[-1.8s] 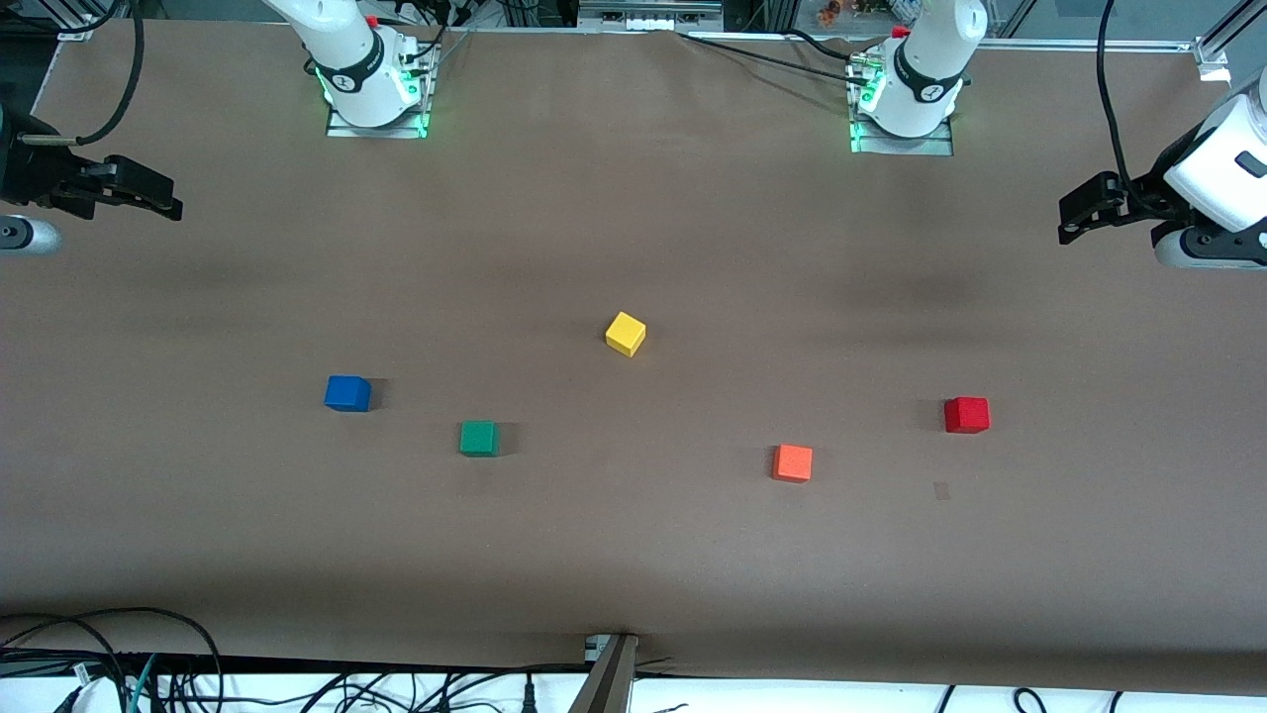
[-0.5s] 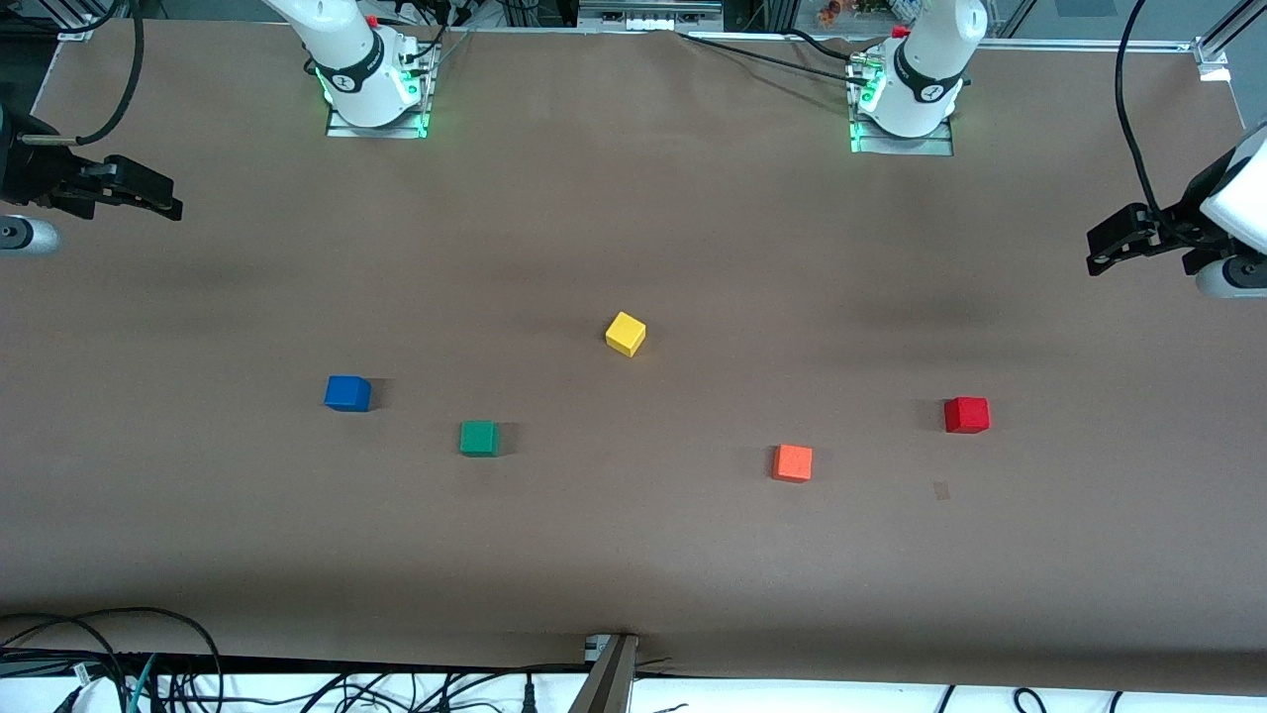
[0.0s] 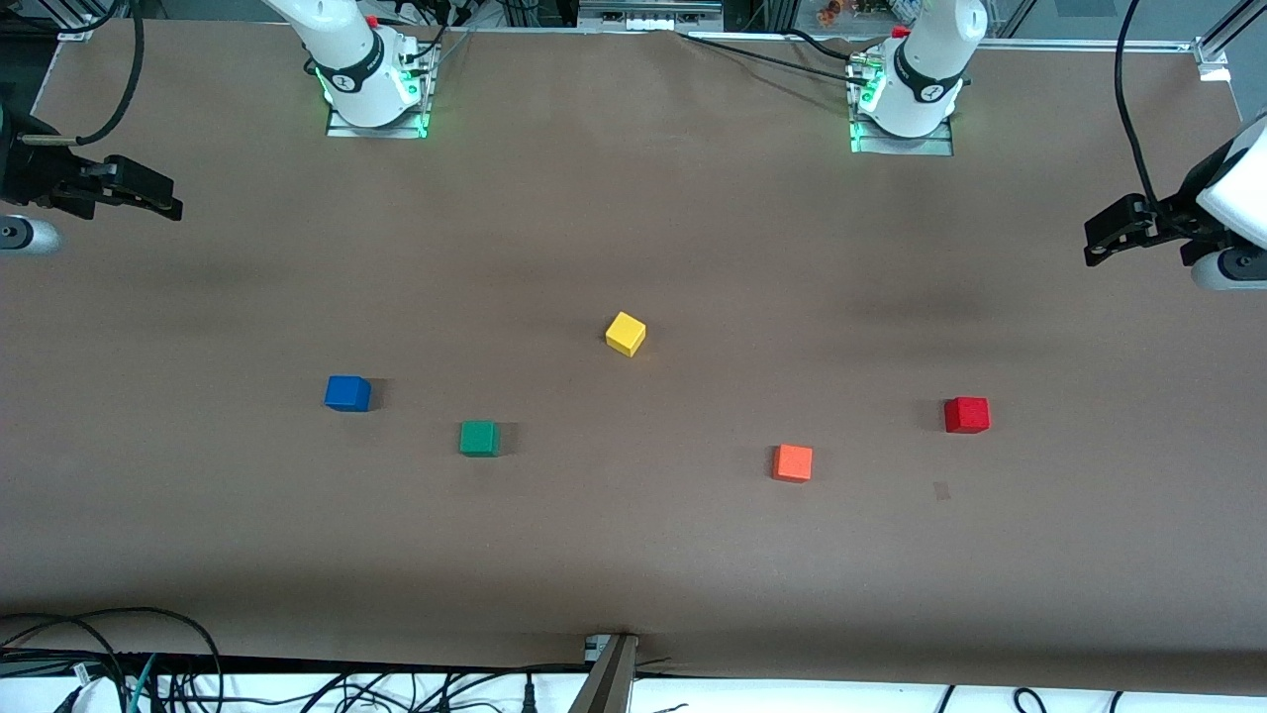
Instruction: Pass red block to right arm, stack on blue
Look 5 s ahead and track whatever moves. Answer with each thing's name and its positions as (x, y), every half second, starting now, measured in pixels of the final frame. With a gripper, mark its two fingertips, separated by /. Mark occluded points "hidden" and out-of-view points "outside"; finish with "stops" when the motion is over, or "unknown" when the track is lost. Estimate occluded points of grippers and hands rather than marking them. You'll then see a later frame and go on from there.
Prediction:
robot's left gripper: (1089, 257)/(1179, 256) (1112, 258)/(1205, 253) (1174, 253)/outside (1240, 242)/outside (1184, 273)/outside (1226, 272)/outside (1178, 308)/(1214, 356) (1121, 332)/(1138, 384) (1068, 361)/(1078, 414) (1016, 381)/(1022, 434) (988, 391)/(993, 443)

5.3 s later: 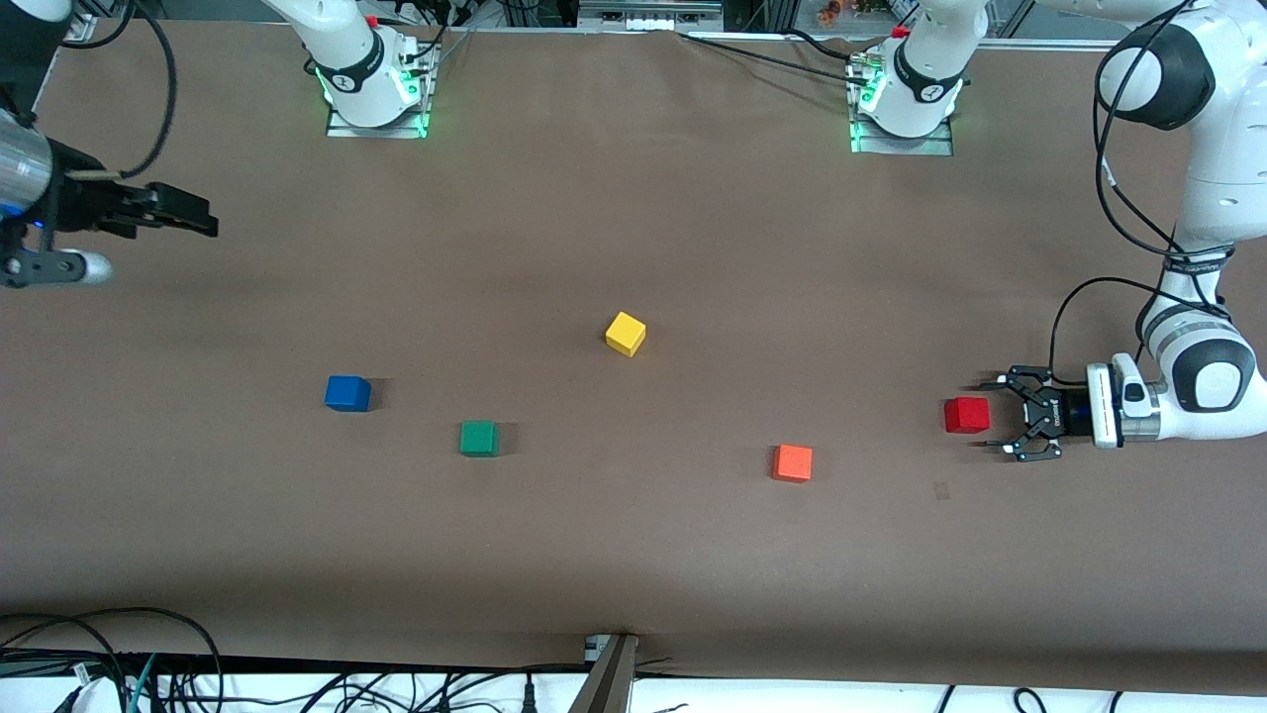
red block: (966, 414) (966, 414) (970, 418) (980, 420) (871, 391) (681, 358) (568, 338) (497, 324) (501, 323) (504, 329) (507, 333)
robot's left gripper: (980, 391)/(984, 443) (970, 396)/(973, 436) (971, 406)/(973, 437) (977, 407)/(978, 441) (883, 379)/(874, 417) (693, 338)/(676, 384) (551, 318)/(540, 376) (502, 293)/(493, 357) (504, 292)/(496, 358) stops
robot's right gripper: (141, 231)/(215, 229) (164, 237)/(238, 232) (173, 252)/(246, 247) (227, 271)/(298, 261) (298, 294)/(358, 282) (401, 295)/(438, 282) (413, 295)/(441, 293) (393, 267)/(415, 280) (360, 210)/(375, 231) (354, 195)/(355, 218) (395, 261)/(388, 293)

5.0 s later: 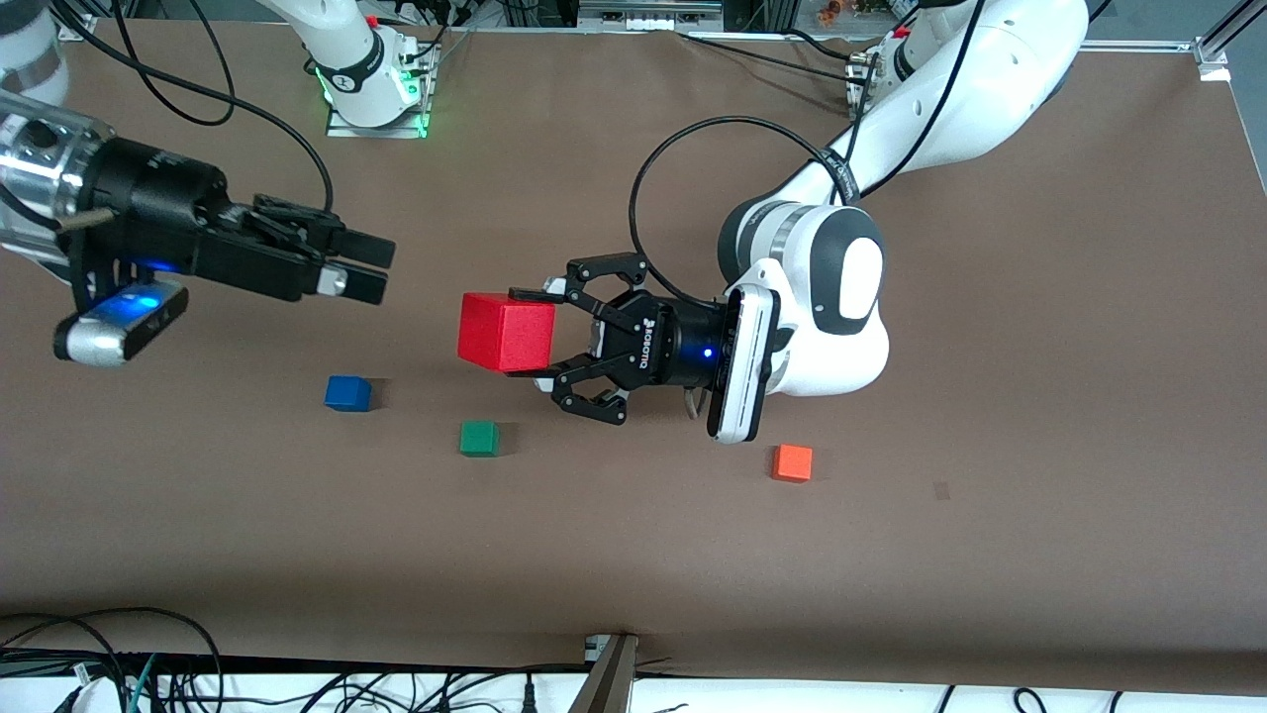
robot's left gripper: (510, 299)/(503, 365) (510, 299)/(503, 365) (510, 299)/(503, 365) (510, 300)/(503, 366) (511, 300)/(504, 366) (513, 308)/(507, 373) (506, 305)/(500, 369) (504, 310)/(499, 372) (504, 322)/(501, 380) stops
robot's right gripper: (392, 257)/(384, 289) (444, 302)/(441, 337) (477, 305)/(478, 337) (489, 312)/(495, 340) (489, 322)/(496, 347) (513, 331)/(526, 353) (520, 335)/(539, 354) (508, 347)/(530, 363) (496, 358)/(532, 372) (494, 375)/(541, 382) (490, 362)/(539, 367)

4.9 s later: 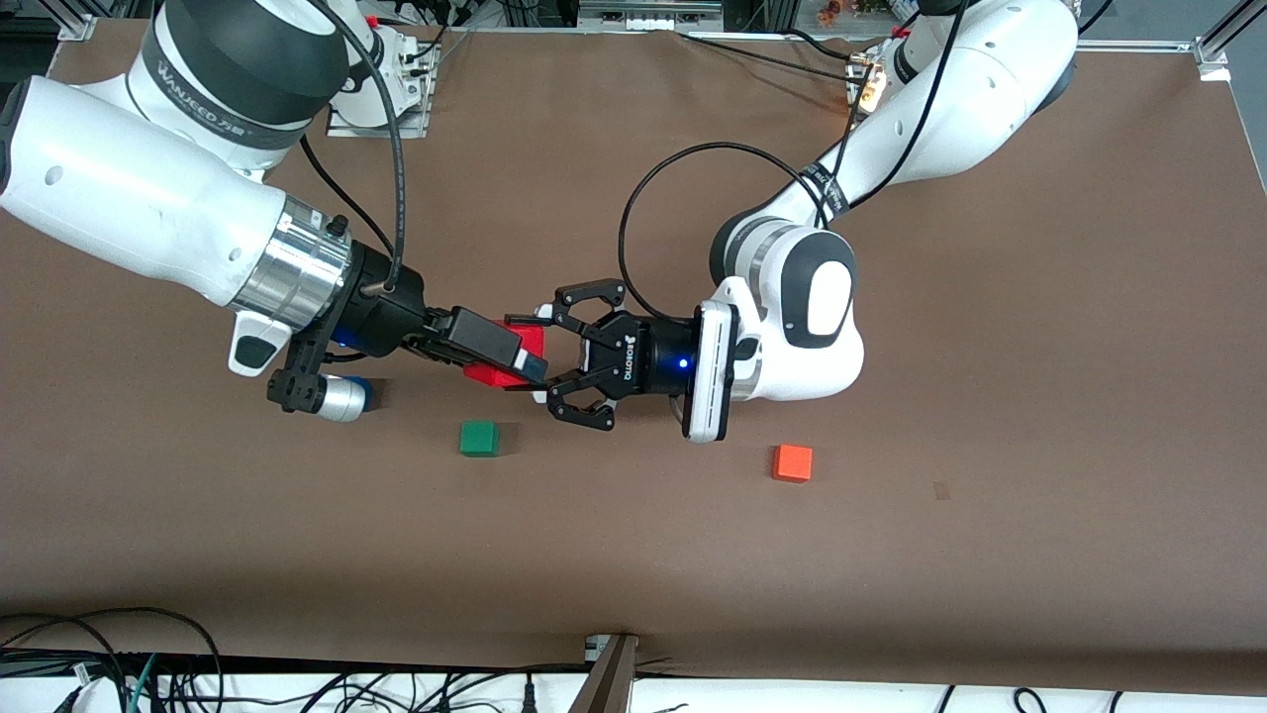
red block: (505, 353) (502, 353) (492, 353) (432, 371) (371, 388) (341, 394) (335, 394) (318, 380) (311, 361) (324, 365) (331, 373)
robot's left gripper: (504, 324)/(501, 381) (502, 324)/(499, 380) (504, 323)/(501, 383) (566, 333)/(561, 429) (820, 403)/(817, 490) (916, 385)/(906, 451) (1071, 389)/(1078, 456) (1207, 358)/(1249, 426) outside outside (1219, 227)/outside
robot's right gripper: (490, 366)/(539, 372) (504, 359)/(536, 363) (490, 365)/(519, 370) (448, 385)/(473, 390) (359, 403)/(383, 404) (330, 400)/(366, 396) (319, 406)/(354, 401) (307, 386)/(341, 383) (301, 367)/(334, 367) (313, 372)/(345, 372) (318, 385)/(350, 385)

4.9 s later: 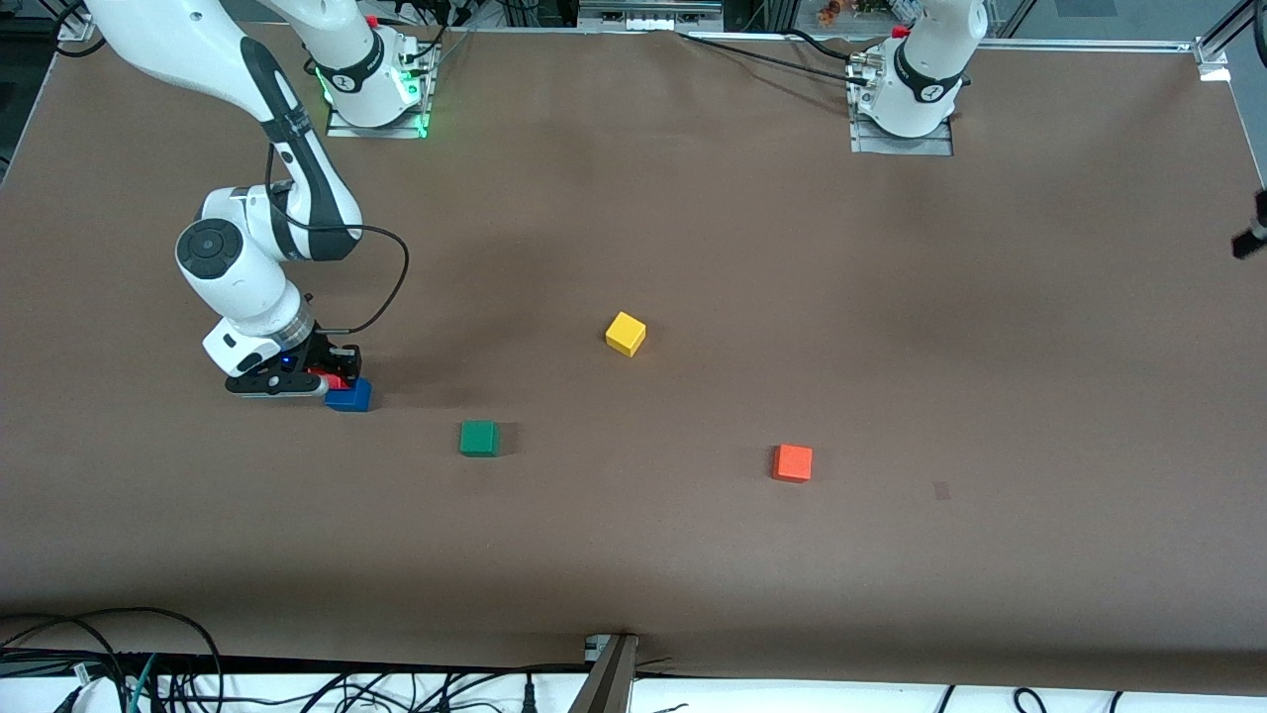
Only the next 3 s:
robot's left gripper: (1234, 246)/outside (1197, 161)/outside (1088, 168)/(1185, 175) (1060, 185)/(1147, 182) (1060, 192)/(1147, 189) (1052, 200)/(1138, 198) (1055, 201)/(1141, 202)
robot's right gripper: (317, 383)/(349, 383) (319, 389)/(351, 389) (299, 394)/(355, 393) (252, 393)/(316, 387) (194, 348)/(268, 340) (134, 251)/(217, 241) (91, 186)/(180, 176)

